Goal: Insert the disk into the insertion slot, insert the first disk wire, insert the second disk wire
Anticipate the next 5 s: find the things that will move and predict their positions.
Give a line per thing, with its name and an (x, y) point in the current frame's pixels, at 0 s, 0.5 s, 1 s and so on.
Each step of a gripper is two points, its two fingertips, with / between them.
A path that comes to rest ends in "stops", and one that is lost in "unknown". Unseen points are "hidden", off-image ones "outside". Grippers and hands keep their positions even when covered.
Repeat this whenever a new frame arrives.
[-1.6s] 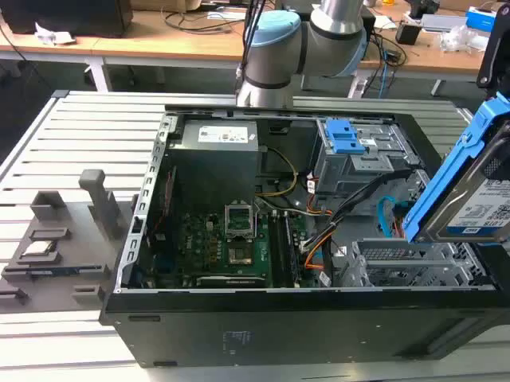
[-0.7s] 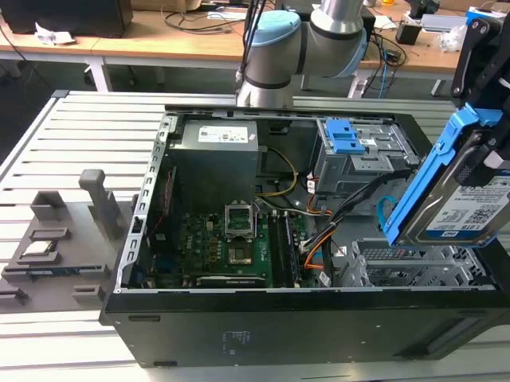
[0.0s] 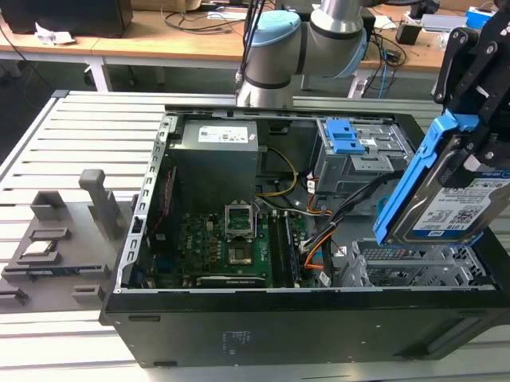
hard disk in blue caddy: (457, 184) (449, 191) (442, 197) (438, 201) (434, 205) (430, 209) (427, 214) (423, 220) (419, 226) (415, 232) (402, 254)
black two-finger gripper: (453, 184)/(449, 170) (444, 191)/(441, 178) (437, 197)/(434, 184) (433, 201)/(431, 188) (430, 205)/(427, 192) (426, 209)/(423, 197) (421, 215)/(419, 203) (417, 222)/(415, 209) (413, 229)/(411, 216) (409, 236)/(406, 223) (407, 236)/(400, 214)

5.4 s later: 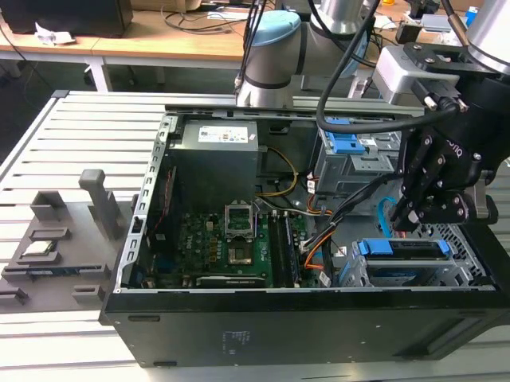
black two-finger gripper: (402, 228)/(399, 218) (401, 226)/(400, 221) (406, 227)/(405, 222) (415, 228)/(414, 223) (416, 220)/(414, 215) (417, 212)/(415, 207) (418, 208)/(416, 200) (421, 212)/(414, 196) (420, 213)/(413, 198) (418, 216)/(411, 202) (416, 214)/(412, 205)

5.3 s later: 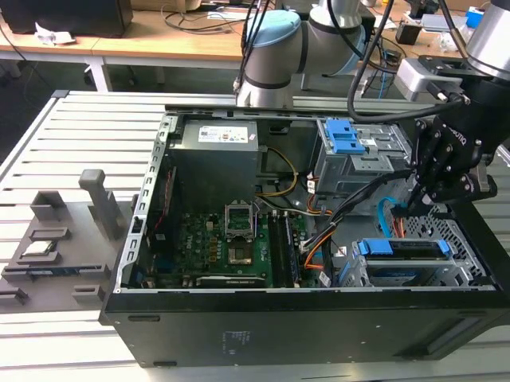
multicolored disk power wire: (402, 223) (405, 226) (407, 228) stops
black two-finger gripper: (415, 213)/(412, 206) (419, 228)/(416, 220) (421, 235)/(418, 228) (422, 240)/(419, 233) (422, 242)/(418, 235) (422, 242)/(418, 235) (422, 243)/(419, 235) (423, 244)/(420, 237) stops

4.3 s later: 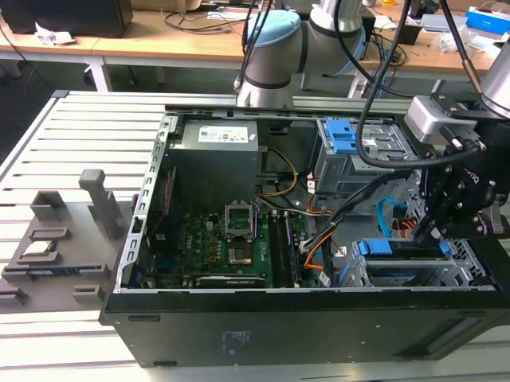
black two-finger gripper: (422, 246)/(418, 239) (421, 247)/(418, 240) (422, 245)/(419, 238) (430, 235)/(426, 226) (436, 224)/(433, 216) (439, 216)/(436, 207) (427, 216)/(423, 205) (415, 216)/(410, 203) (403, 216)/(397, 200) (397, 217)/(390, 201) (395, 217)/(390, 205)

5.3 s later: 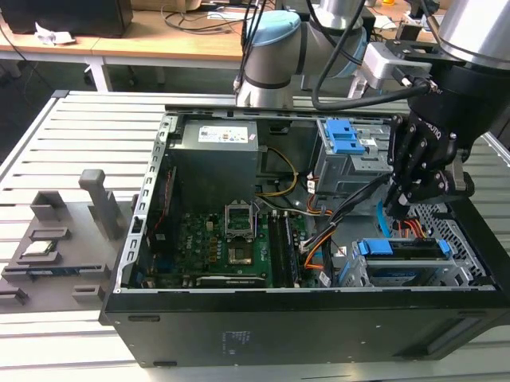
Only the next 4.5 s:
blue disk data wire: (387, 213) (387, 214) (388, 217) (390, 221) stops
black two-finger gripper: (394, 216)/(390, 208) (394, 219)/(391, 211) (396, 227)/(393, 219) (399, 238)/(396, 231) (401, 240)/(397, 233) (402, 242)/(399, 235) (403, 244)/(400, 236) (405, 244)/(401, 235) (406, 243)/(401, 230) (407, 243)/(401, 227)

